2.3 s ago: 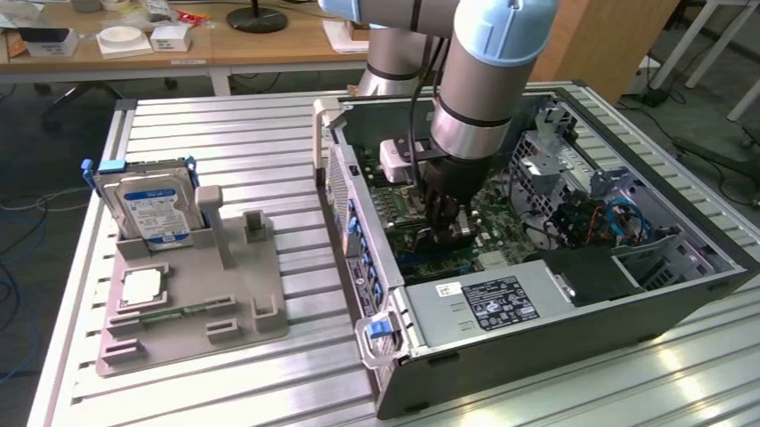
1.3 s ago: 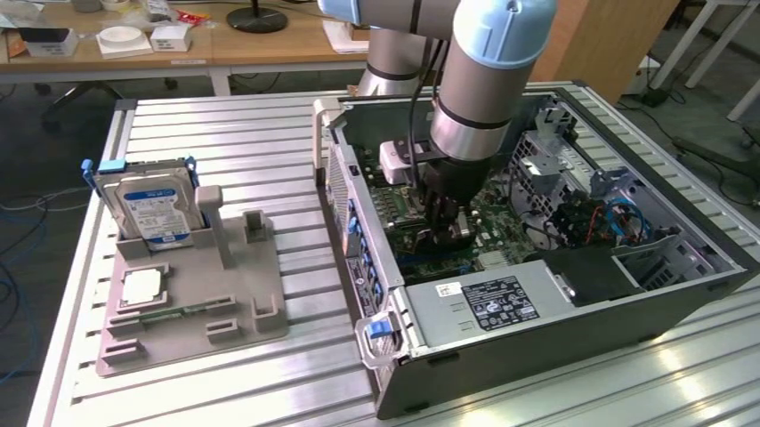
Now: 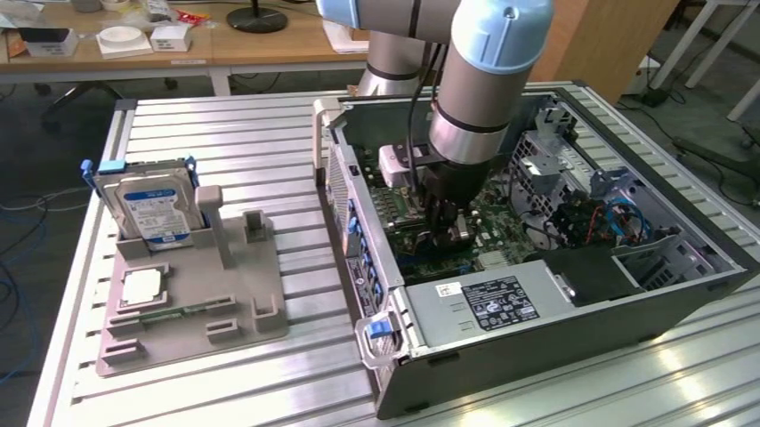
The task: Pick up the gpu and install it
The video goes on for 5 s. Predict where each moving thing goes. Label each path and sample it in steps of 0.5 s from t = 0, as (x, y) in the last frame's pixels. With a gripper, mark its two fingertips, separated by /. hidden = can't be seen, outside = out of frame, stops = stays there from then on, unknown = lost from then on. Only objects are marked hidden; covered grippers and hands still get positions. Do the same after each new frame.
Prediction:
gripper: (427, 242)/(431, 251) (427, 242)/(431, 251) (427, 242)/(431, 251) (427, 242)/(431, 251) (427, 241)/(431, 251) (427, 238)/(433, 252) (428, 235)/(434, 249) (430, 231)/(436, 245) (432, 226)/(438, 240) stops

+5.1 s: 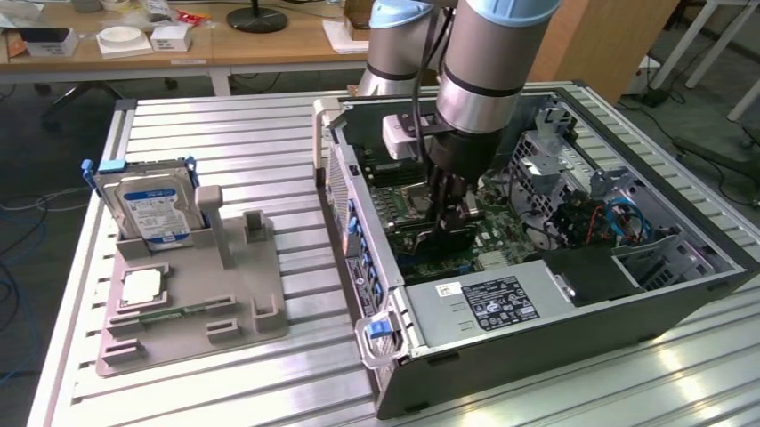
gripper: (433, 221)/(439, 235) (436, 227)/(437, 229) (436, 228)/(436, 228) (436, 228)/(436, 228) (436, 228)/(436, 228) (434, 228)/(434, 228) (431, 229)/(431, 229) (425, 230)/(425, 230) (418, 231)/(418, 231) (413, 231)/(413, 231) (409, 231)/(409, 231)

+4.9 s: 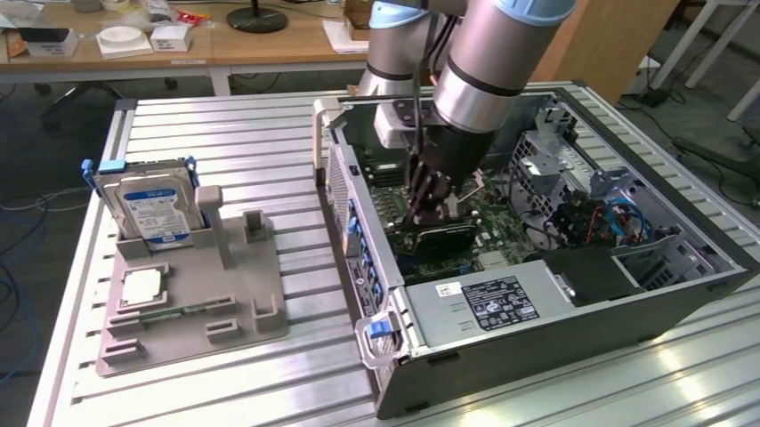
gripper: (410, 231)/(410, 231) (405, 231)/(405, 232) (400, 231)/(400, 231) (400, 229)/(400, 229) (400, 224)/(400, 224) (394, 222)/(394, 222) (388, 221)/(388, 221) (386, 221)/(386, 222) (384, 223)/(384, 224) stops

